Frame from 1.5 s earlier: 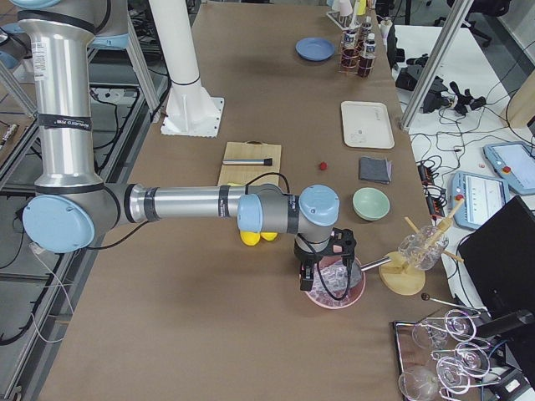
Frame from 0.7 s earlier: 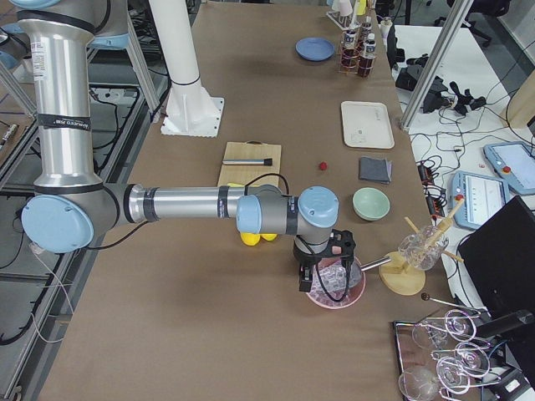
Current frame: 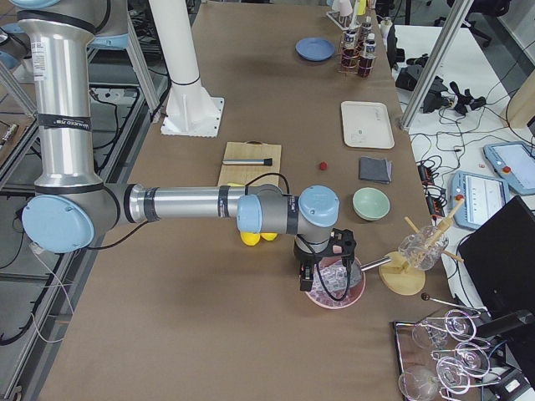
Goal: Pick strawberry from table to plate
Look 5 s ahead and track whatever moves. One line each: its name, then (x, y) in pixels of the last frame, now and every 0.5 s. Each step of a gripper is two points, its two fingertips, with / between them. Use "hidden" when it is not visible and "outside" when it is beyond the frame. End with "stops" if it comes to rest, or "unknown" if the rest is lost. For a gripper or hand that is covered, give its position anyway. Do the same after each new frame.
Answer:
robot's left gripper: outside outside outside outside outside outside/(317, 2) (328, 2)/(322, 10) (327, 20)/(323, 28) (324, 31)/(320, 38) (320, 34)/(316, 41) (317, 35)/(314, 43)
robot's right gripper: (305, 256)/(304, 286) (305, 257)/(303, 286) (304, 257)/(303, 286) (305, 256)/(304, 285) (307, 254)/(307, 284) (315, 248)/(314, 277) (325, 233)/(325, 260) (333, 212)/(336, 238) (334, 200)/(338, 224) (334, 193)/(337, 216) (333, 191)/(336, 214)

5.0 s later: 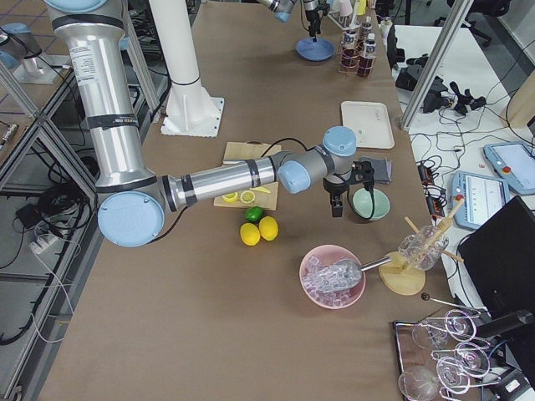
blue plate: (315, 49) (315, 49) (315, 49) (315, 50) (313, 50) (311, 51) (311, 52) (314, 51) (302, 72) (290, 92) (282, 108)
robot's left gripper: (318, 35)/(314, 43) (317, 36)/(313, 43) (316, 39)/(313, 44) (314, 41)/(312, 45) (312, 43)/(311, 45) (311, 45)/(311, 45) (312, 40)/(312, 40) (311, 42)/(311, 42) (298, 66)/(299, 66) (283, 87)/(283, 87) (276, 100)/(276, 100)
robot's right gripper: (333, 191)/(335, 215) (335, 187)/(338, 210) (337, 185)/(339, 208) (337, 184)/(339, 207) (337, 184)/(339, 207) (337, 184)/(339, 206) (337, 183)/(339, 206) (337, 183)/(339, 206) (337, 179)/(339, 202) (332, 164)/(334, 186) (331, 151)/(332, 170)

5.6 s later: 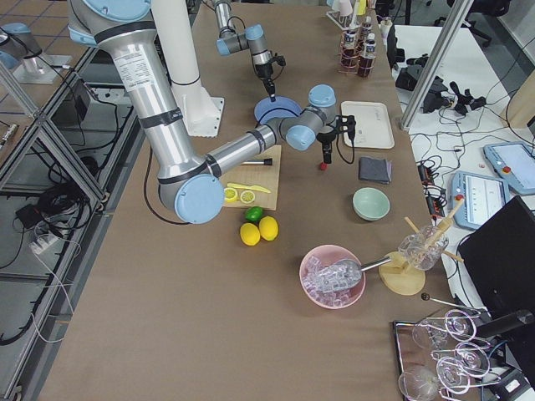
robot's left gripper: (273, 102)/(273, 102) (274, 100)/(275, 102) (275, 89)/(279, 92) (281, 81)/(285, 85) (285, 75)/(288, 80) (287, 72)/(291, 76) (288, 72)/(291, 76) (288, 72)/(291, 76) (289, 71)/(292, 75) (301, 60)/(305, 65) (309, 40)/(310, 46)
robot's right gripper: (328, 144)/(328, 163) (325, 144)/(326, 163) (322, 147)/(323, 165) (322, 151)/(322, 168) (322, 158)/(323, 174) (324, 156)/(325, 170) (324, 158)/(325, 170) (324, 160)/(325, 171) (330, 159)/(330, 165) (331, 144)/(331, 150) (317, 133)/(317, 138)

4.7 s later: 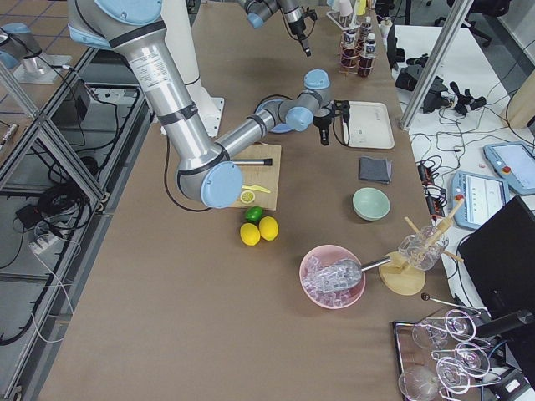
robot's left gripper: (305, 53)/(308, 58) (310, 36)/(312, 42) (313, 26)/(313, 33) (315, 15)/(312, 23) (315, 12)/(311, 20) (314, 12)/(311, 20) (314, 12)/(310, 20) (314, 10)/(310, 19) (311, 8)/(308, 16) (309, 2)/(306, 8) outside
robot's right gripper: (326, 139)/(327, 145) (313, 128)/(313, 134) (296, 116)/(296, 121) (277, 111)/(277, 116) (276, 110)/(277, 115) (278, 107)/(279, 115) (283, 96)/(283, 110) (296, 108)/(295, 122) (303, 152)/(306, 168) (310, 208)/(316, 231) (303, 263)/(306, 292)

